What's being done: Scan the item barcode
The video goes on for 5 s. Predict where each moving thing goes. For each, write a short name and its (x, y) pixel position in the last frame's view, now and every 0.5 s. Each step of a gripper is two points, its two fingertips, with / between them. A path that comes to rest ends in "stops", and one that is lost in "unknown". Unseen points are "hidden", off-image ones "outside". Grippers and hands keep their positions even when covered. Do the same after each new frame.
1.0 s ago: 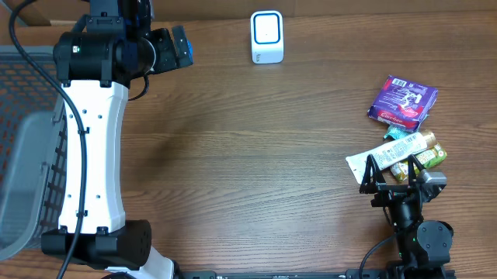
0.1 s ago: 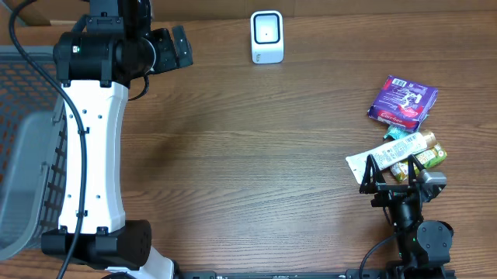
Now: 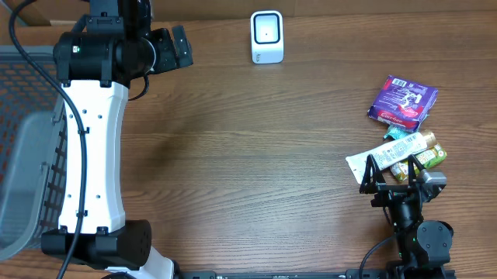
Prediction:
left gripper: (85, 17)/(178, 28) (94, 40)/(184, 49) (104, 121)/(179, 126) (127, 142)/(184, 144) (137, 151)/(189, 154) (142, 157)/(192, 160) (146, 160)/(195, 163) (149, 159)/(198, 163) stops

